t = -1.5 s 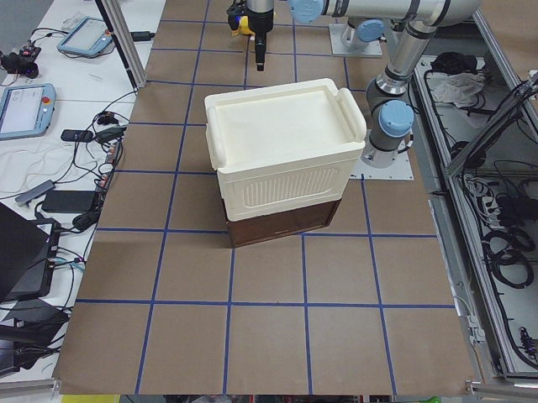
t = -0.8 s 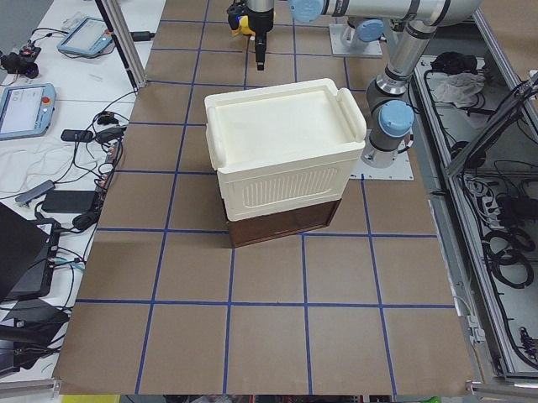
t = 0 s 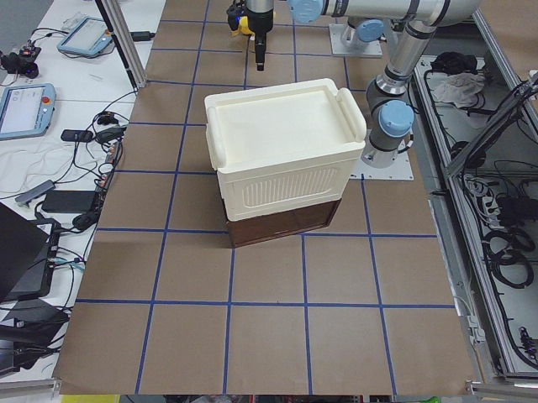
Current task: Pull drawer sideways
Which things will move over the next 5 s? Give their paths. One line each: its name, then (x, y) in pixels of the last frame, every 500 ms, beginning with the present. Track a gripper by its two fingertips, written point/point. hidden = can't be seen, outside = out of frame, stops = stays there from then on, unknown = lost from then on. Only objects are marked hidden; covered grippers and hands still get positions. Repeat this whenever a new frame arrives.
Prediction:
black gripper: (261, 71)/(261, 67) (260, 71)/(260, 68) (259, 72)/(259, 69) (254, 77)/(254, 74) (255, 94)/(255, 89) (256, 111)/(256, 106) (256, 123)/(256, 117) (256, 133)/(256, 127) (256, 142)/(255, 135) (256, 145)/(255, 139) (255, 147)/(254, 141)

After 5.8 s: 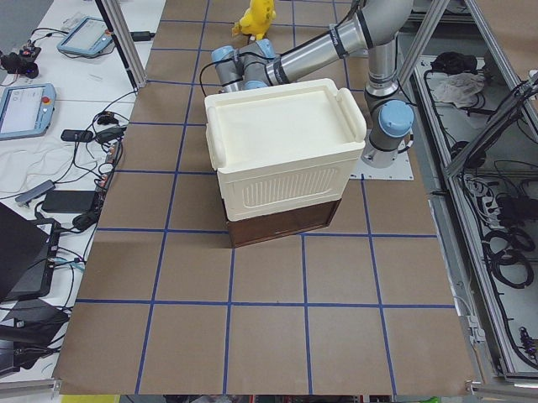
black gripper: (255, 149)/(254, 143) (255, 148)/(254, 143) (255, 147)/(254, 143) (255, 146)/(254, 142) (256, 145)/(255, 142) (256, 145)/(255, 141) (256, 144)/(255, 141) (256, 143)/(255, 140) (256, 141)/(255, 138) stops

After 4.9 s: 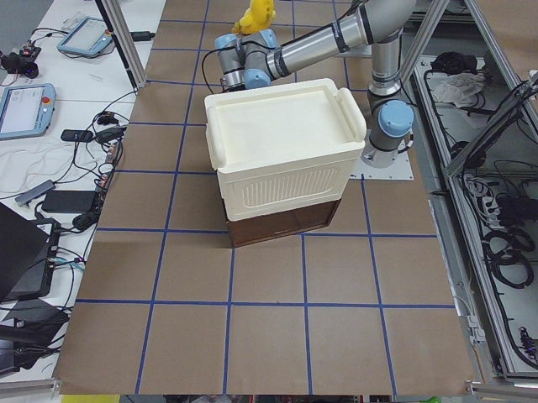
black gripper: (256, 138)/(255, 134) (255, 134)/(254, 131) (254, 131)/(253, 128) (253, 128)/(252, 125) (252, 127)/(251, 124) (251, 126)/(250, 123) (250, 125)/(249, 121) (249, 122)/(248, 118) (248, 120)/(247, 115) (248, 108)/(247, 103) (248, 96)/(247, 91)

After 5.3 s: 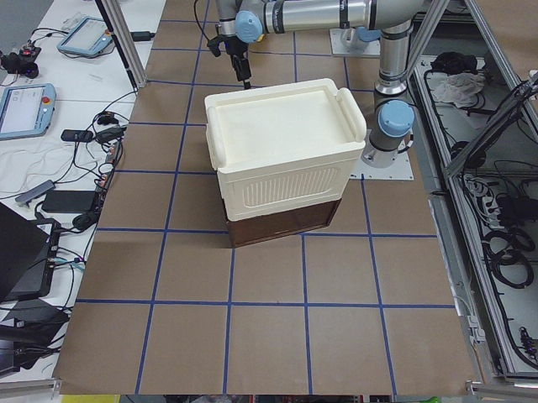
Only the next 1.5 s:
black gripper: (248, 89)/(247, 84) (244, 72)/(244, 67) (244, 61)/(244, 57) (249, 63)/(249, 59)

